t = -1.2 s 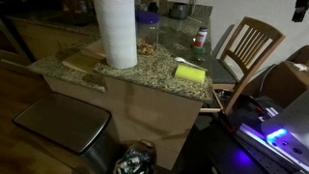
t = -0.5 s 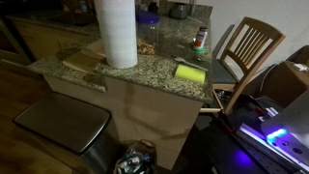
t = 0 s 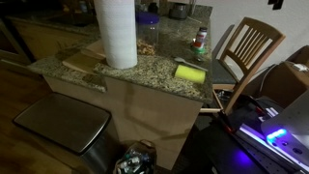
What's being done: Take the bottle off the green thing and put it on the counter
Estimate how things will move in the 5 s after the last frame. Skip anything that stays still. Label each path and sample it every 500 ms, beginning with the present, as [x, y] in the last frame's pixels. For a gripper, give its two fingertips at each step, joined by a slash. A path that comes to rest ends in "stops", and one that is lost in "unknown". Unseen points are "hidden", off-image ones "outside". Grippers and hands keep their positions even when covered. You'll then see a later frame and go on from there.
white bottle with orange label: [200, 38] [200, 38] [200, 38] [200, 38] [200, 38] [200, 38] [200, 38] [200, 38] [200, 38] [200, 38] [192, 33]
gripper: [275, 9]/[272, 4] [242, 27]/[232, 27] [233, 27]/[222, 27] [218, 31]/[206, 31] [216, 28]/[204, 29] [212, 31]/[200, 32] [210, 30]/[197, 31] [209, 31]/[197, 31] [207, 33]/[199, 34] [206, 33]/[198, 34] [193, 24]/[186, 23]

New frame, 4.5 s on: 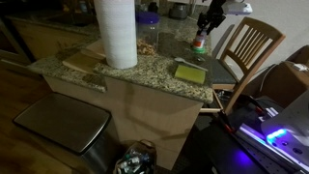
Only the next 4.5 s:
white bottle with orange label: [200, 38] [193, 34] [185, 29] [183, 31] [184, 38] stops
gripper: [206, 33]/[199, 34] [194, 25]/[187, 24] [187, 19]/[180, 18] [189, 29]/[183, 29] [190, 34]/[183, 35] [191, 34]/[185, 36] [189, 36]/[183, 35] [192, 35]/[185, 36] [190, 35]/[184, 37] [193, 38]/[183, 40]

